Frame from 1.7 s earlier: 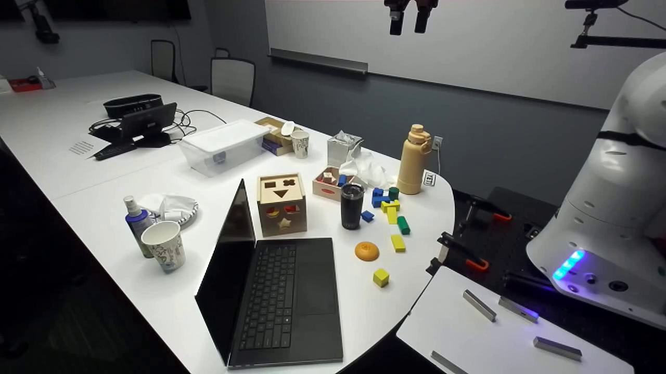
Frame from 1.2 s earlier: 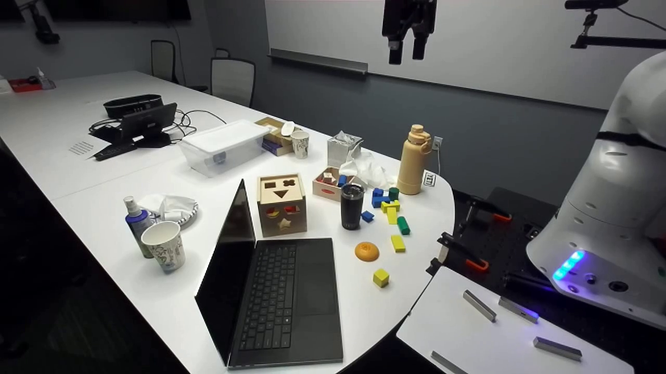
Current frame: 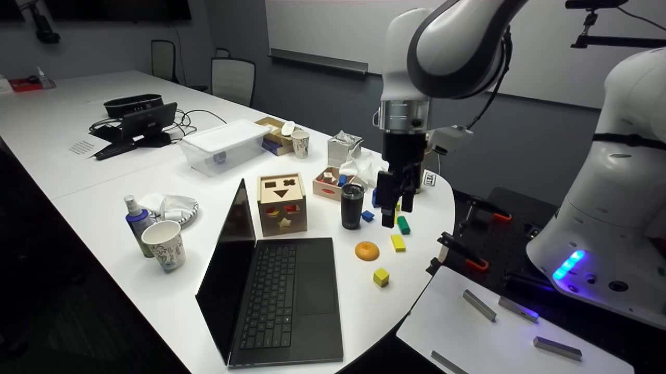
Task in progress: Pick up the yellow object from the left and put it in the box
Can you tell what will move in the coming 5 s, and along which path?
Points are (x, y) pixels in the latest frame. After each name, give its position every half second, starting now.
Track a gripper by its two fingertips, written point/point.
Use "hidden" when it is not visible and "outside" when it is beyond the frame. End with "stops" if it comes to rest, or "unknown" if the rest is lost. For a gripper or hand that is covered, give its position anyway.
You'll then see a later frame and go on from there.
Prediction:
yellow cube: (381, 277) (381, 277) (381, 277) (381, 277) (381, 277) (381, 277) (380, 278) (378, 282) (366, 273) (340, 235) (315, 194)
gripper: (405, 211)/(388, 225) (414, 245)/(400, 260) (404, 259)/(390, 276) (399, 268)/(384, 287) (394, 272)/(377, 291) (391, 269)/(373, 288) (385, 270)/(369, 287) (380, 278)/(373, 285) (372, 274)/(365, 281) (343, 230)/(336, 236) (319, 191)/(312, 196)

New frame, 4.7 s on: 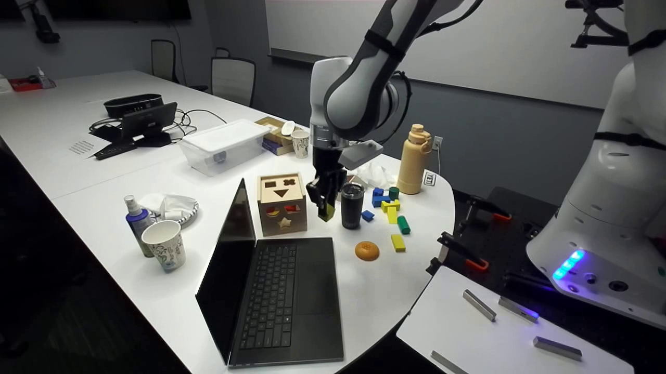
yellow cube: (327, 212) (309, 183) (301, 174) (294, 174) (284, 176) (278, 177) (274, 178) stops
gripper: (330, 209)/(323, 214) (312, 179)/(305, 183) (303, 171)/(296, 174) (300, 173)/(292, 177) (287, 174)/(280, 177) (281, 175)/(273, 178) (279, 176)/(270, 178) (275, 177)/(265, 178) stops

